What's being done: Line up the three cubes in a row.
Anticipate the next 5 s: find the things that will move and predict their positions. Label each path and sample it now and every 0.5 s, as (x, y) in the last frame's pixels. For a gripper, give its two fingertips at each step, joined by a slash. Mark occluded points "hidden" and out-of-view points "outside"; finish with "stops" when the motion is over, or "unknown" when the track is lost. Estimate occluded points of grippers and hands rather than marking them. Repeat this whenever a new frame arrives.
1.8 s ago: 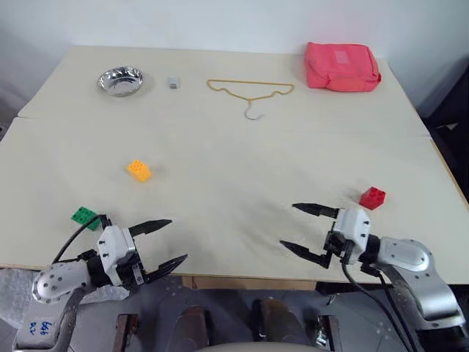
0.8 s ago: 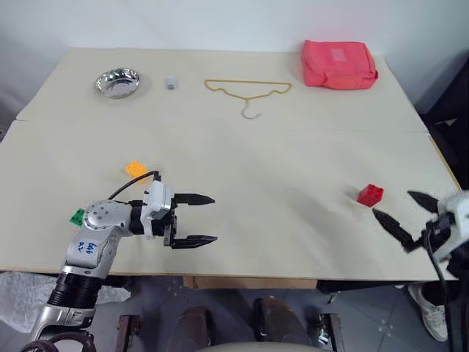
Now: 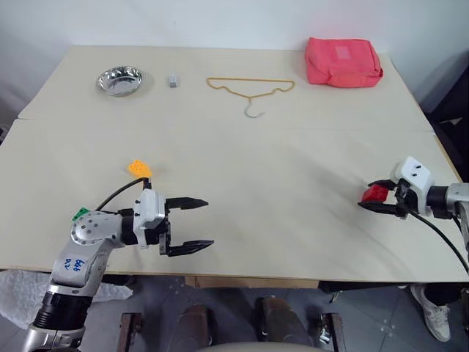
red toy block: (374, 195) (303, 190) (257, 192) (259, 190) (268, 188) (270, 188) (271, 189) (272, 189) (275, 190) (278, 190) (280, 189)
green toy block: (86, 219) (77, 225) (78, 224) (79, 223) (80, 222) hidden (83, 221) (83, 221) (99, 218) (153, 206) (207, 194)
yellow toy block: (140, 171) (130, 174) (130, 173) (131, 172) (132, 171) (134, 171) (135, 171) (135, 171) (137, 170) hidden hidden
left gripper: (209, 203)/(215, 241) (188, 206)/(197, 240) (174, 215)/(185, 248) (170, 214)/(182, 246) (168, 210)/(181, 241) (88, 228)/(120, 246) (24, 260)/(65, 266) (49, 234)/(80, 243) (89, 216)/(106, 222) (147, 201)/(158, 211) (205, 186)/(210, 201)
right gripper: (368, 184)/(358, 203) (290, 186)/(292, 201) (246, 189)/(249, 203) (244, 184)/(247, 205) (248, 177)/(253, 207) (261, 166)/(265, 203) (265, 177)/(268, 217) (258, 183)/(262, 226) (259, 189)/(260, 230) (278, 189)/(273, 227) (297, 189)/(287, 225)

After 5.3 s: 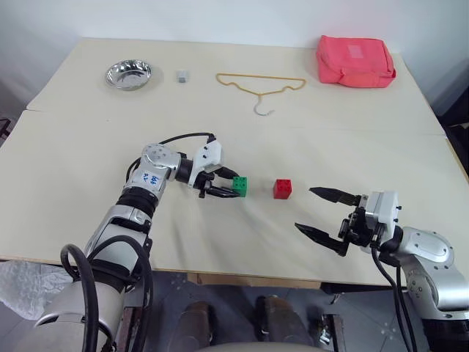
yellow toy block: hidden hidden (147, 166) (143, 168) (145, 166) (151, 162) (158, 161) (163, 159) (171, 157) (165, 159) (167, 158)
left gripper: (240, 177)/(241, 194) (165, 193)/(178, 212) (70, 217)/(100, 230) (123, 169)/(149, 181) (136, 166)/(147, 174) (147, 159)/(155, 170) (158, 154)/(167, 172) (113, 170)/(136, 191) (122, 153)/(144, 168) (149, 136)/(155, 141) (146, 140)/(150, 144)
right gripper: (309, 189)/(295, 224) (284, 178)/(273, 214) (255, 165)/(248, 205) (256, 171)/(250, 210) (259, 175)/(251, 213) (266, 178)/(254, 214) (273, 179)/(258, 215) (269, 171)/(255, 207) (262, 169)/(250, 204) stops

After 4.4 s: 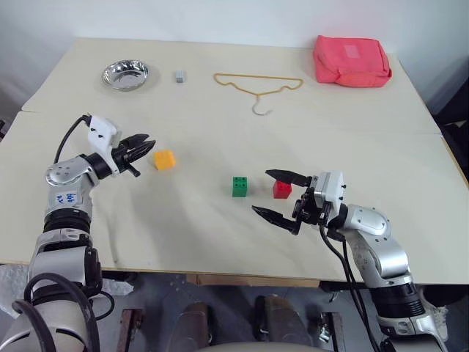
red toy block: (282, 188) (284, 189) (285, 189) (287, 189) (284, 189) (282, 189) (284, 189) (284, 189) (286, 189) (288, 190) (293, 190)
green toy block: (240, 186) (241, 186) (243, 186) (244, 186) (242, 186) (239, 186) (242, 186) (241, 186) (243, 186) (246, 186) (250, 186)
yellow toy block: (164, 159) (166, 159) (169, 158) (170, 157) (161, 158) (152, 159) (152, 159) (152, 159) (155, 158) (163, 160) (179, 162)
left gripper: (149, 136)/(156, 141) (146, 139)/(151, 144) (143, 143)/(147, 146) (147, 143)/(150, 147) (132, 160)/(137, 166) (117, 177)/(123, 185) (116, 165)/(131, 181) (130, 157)/(156, 170) (140, 156)/(172, 162) (156, 157)/(179, 162) (178, 157)/(190, 171)
right gripper: (265, 172)/(251, 206) (264, 172)/(250, 206) (263, 172)/(249, 205) (261, 171)/(248, 205) (261, 172)/(247, 206) (260, 172)/(246, 206) (260, 170)/(247, 205) (263, 168)/(250, 203) (260, 171)/(248, 206) (263, 174)/(250, 210) (274, 179)/(262, 216)

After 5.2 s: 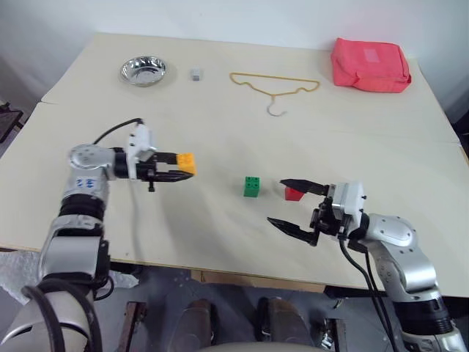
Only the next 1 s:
yellow toy block: (186, 164) (204, 176) (210, 183)
left gripper: (188, 158)/(194, 175) (204, 168)/(207, 190) (209, 173)/(209, 200)
right gripper: (279, 181)/(267, 218) (291, 183)/(277, 219) (296, 183)/(281, 219)

